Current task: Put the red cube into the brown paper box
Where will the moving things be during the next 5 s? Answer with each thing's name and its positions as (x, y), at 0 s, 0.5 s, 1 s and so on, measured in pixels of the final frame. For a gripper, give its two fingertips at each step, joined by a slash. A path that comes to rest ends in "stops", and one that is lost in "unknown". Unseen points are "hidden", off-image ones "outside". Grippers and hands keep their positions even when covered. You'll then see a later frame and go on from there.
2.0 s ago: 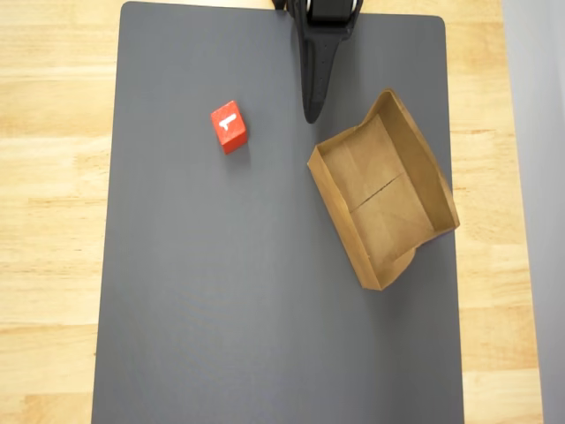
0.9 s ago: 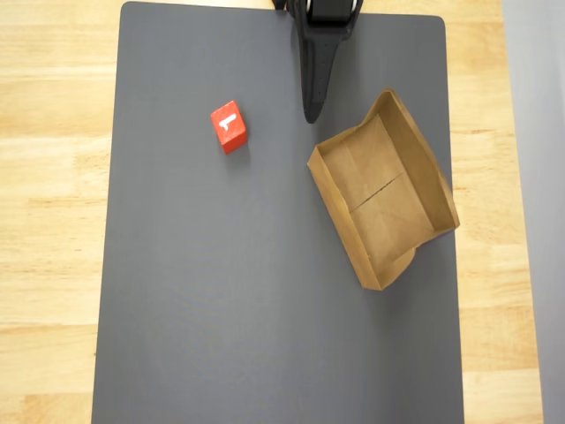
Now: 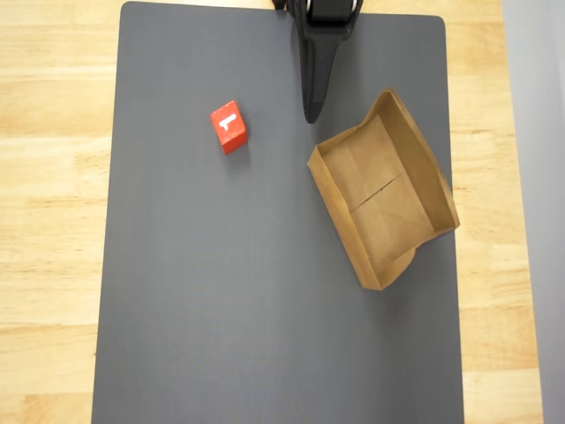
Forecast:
black gripper: (311, 121)/(309, 112) (311, 121)/(309, 112) (311, 121)/(309, 112) (311, 121)/(309, 112) (307, 125)/(302, 111) (302, 131)/(291, 109) (284, 127)/(273, 100) (259, 117)/(252, 85) (242, 118)/(237, 82) (237, 134)/(231, 95) (233, 150)/(225, 109)

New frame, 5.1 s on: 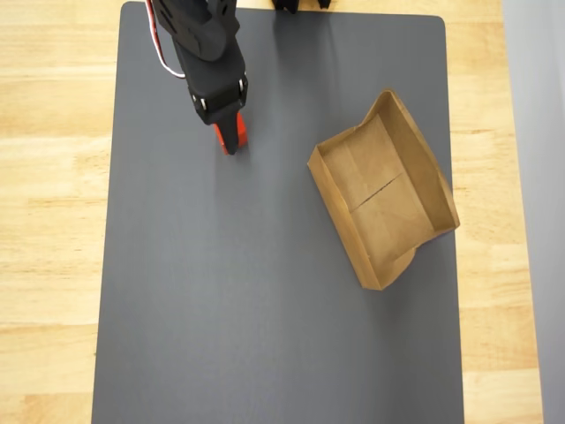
red cube: (229, 127) (228, 125) (228, 124) (230, 140) (282, 155) (358, 167) (386, 189) (398, 198) (405, 199) (413, 200) (415, 201)
black gripper: (232, 153)/(224, 112) (237, 147)/(226, 112) (243, 140)/(228, 111) (247, 161)/(231, 125) (300, 179)/(282, 137) (378, 186)/(355, 147) (403, 191)/(371, 158) (384, 176)/(356, 150) (346, 152)/(330, 134) (308, 128)/(305, 118) (298, 122)/(298, 114)

